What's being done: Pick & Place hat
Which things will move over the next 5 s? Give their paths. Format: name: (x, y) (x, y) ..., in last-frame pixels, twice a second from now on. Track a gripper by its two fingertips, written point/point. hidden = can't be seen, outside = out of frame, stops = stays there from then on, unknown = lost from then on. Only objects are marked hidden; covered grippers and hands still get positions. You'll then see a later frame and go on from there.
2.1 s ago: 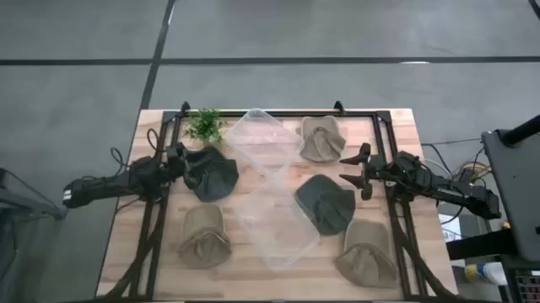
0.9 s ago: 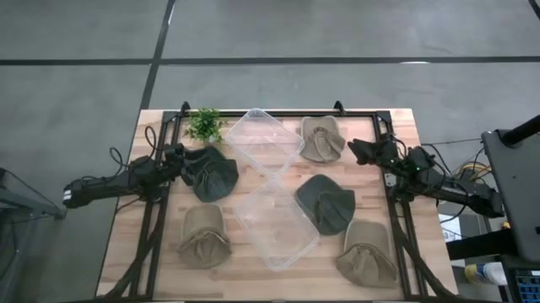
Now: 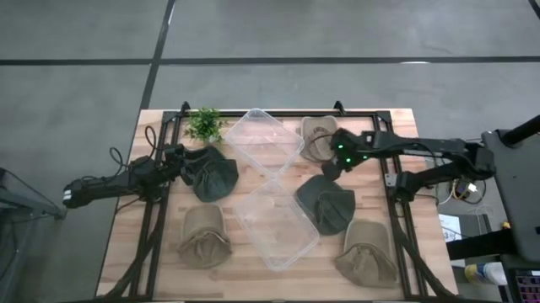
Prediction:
dark green cap: (326, 205) (326, 205) (330, 197) (334, 183) (332, 174) (314, 170) (286, 180) (270, 207) (274, 217) (273, 222) (273, 222)
robot's right gripper: (324, 175)/(332, 171) (328, 185)/(333, 181) (334, 179)/(334, 178) (346, 162)/(346, 162) (340, 152)/(340, 152) (329, 149)/(330, 149) (290, 166)/(290, 166) (281, 188)/(281, 188) (280, 198)/(280, 198) (281, 200)/(281, 199) (277, 201)/(281, 198)

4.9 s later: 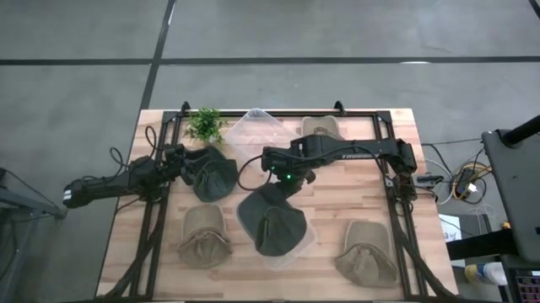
tan cap: (204, 238) (204, 238) (204, 238) (204, 238) (204, 238) (204, 238) (204, 238) (204, 238) (204, 238) (202, 239) (193, 245)
robot's left gripper: (209, 153)/(211, 159) (209, 153)/(211, 159) (208, 151)/(210, 157) (207, 149)/(207, 153) (205, 146)/(203, 147) (202, 160)/(203, 159) (191, 181)/(197, 183) (183, 201)/(192, 206) (180, 208)/(189, 213) (184, 215)/(192, 219) (185, 219)/(186, 219)
robot's right gripper: (278, 200)/(280, 199) (276, 204)/(286, 199) (276, 204)/(286, 198) (293, 199)/(302, 193) (307, 202)/(314, 193) (307, 200)/(315, 190) (308, 198)/(313, 187) stops

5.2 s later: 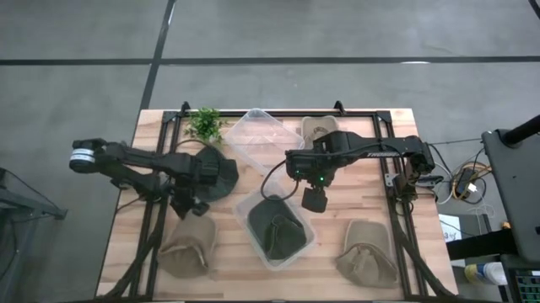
tan cap: (189, 247) (188, 238) (222, 178) (248, 140) (262, 136) (270, 135) (266, 144) (266, 151) stops
robot's left gripper: (182, 218)/(182, 219) (178, 210)/(179, 210) (198, 162)/(198, 162) (225, 120)/(225, 120) (239, 128)/(239, 127) (243, 131)/(243, 131) (241, 137)/(244, 134) (236, 131)/(246, 127) (236, 124)/(246, 121) (234, 108)/(242, 106) (242, 107)/(248, 108)
robot's right gripper: (310, 198)/(312, 185) (310, 198)/(313, 185) (313, 190)/(316, 178) (328, 170)/(332, 157) (326, 161)/(330, 148) (325, 162)/(328, 149) (325, 163)/(327, 149) (325, 163)/(327, 148) (326, 163)/(328, 149) (337, 184)/(339, 172) (350, 213)/(354, 202)

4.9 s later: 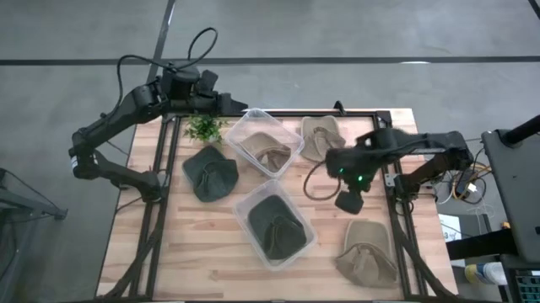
tan cap: (367, 256) (367, 256) (367, 256) (366, 256) (360, 257) (362, 248) (359, 244) (344, 238) (332, 233) (319, 227) (310, 222)
robot's left gripper: (240, 107)/(247, 107) (242, 110)/(247, 111) (244, 108)/(248, 109) (244, 107)/(248, 109) (244, 107)/(248, 108) (244, 107)/(249, 108) (246, 112)/(250, 112) (257, 145)/(259, 144) (276, 164)/(278, 165) (295, 182)/(300, 184) (297, 185)/(303, 188)
robot's right gripper: (345, 209)/(350, 199) (352, 222)/(350, 211) (355, 226)/(349, 216) (354, 231)/(348, 222) (359, 227)/(359, 226) (363, 220)/(363, 220) (359, 212)/(359, 212) (350, 205)/(350, 205) (345, 201)/(345, 201) (332, 196)/(332, 196) (326, 187)/(326, 187)

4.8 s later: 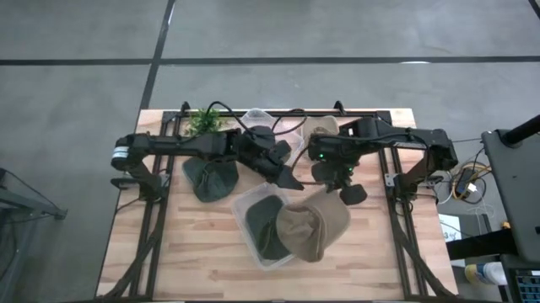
tan cap: (311, 224) (308, 220) (305, 216) (305, 214) (306, 196) (303, 148) (291, 89) (278, 57) (276, 54) (274, 52) (273, 50)
robot's left gripper: (297, 185)/(302, 188) (297, 185)/(303, 188) (295, 187)/(298, 189) (296, 188)/(297, 188) (295, 174)/(295, 174) (286, 139)/(286, 139) (261, 80)/(261, 80) (252, 59)/(252, 59) (247, 56)/(247, 56) (243, 54)/(244, 54) (243, 53)/(243, 53)
robot's right gripper: (327, 192)/(327, 192) (323, 185)/(323, 185) (321, 185)/(321, 185) (319, 185)/(319, 185) (314, 171)/(312, 162) (307, 122)/(312, 104) (318, 75)/(328, 60) (307, 66)/(318, 52) (307, 65)/(317, 50) (305, 58)/(315, 44) (293, 59)/(302, 47)

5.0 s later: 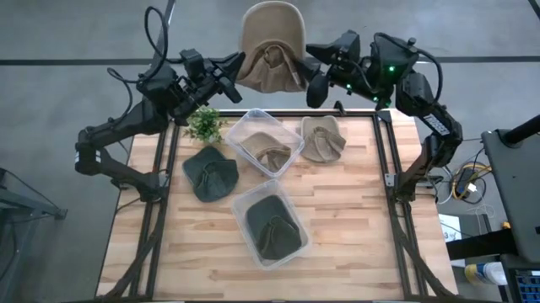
tan cap: (273, 50) (273, 52) (273, 55) (281, 75) (278, 105) (272, 125) (267, 136) (265, 144) stops
robot's left gripper: (243, 53)/(243, 53) (243, 54)/(243, 54) (243, 56)/(246, 58) (224, 54)/(229, 58) (214, 64)/(219, 68) (215, 70)/(219, 74) stops
robot's right gripper: (293, 59)/(302, 47) (300, 53)/(300, 53) (304, 56)/(304, 56) (312, 63)/(312, 63) (297, 81)/(297, 81) (271, 104)/(271, 104) (266, 118)/(266, 118) (264, 126)/(264, 124) (261, 118)/(265, 107) (285, 114)/(290, 103) (293, 136)/(298, 131)

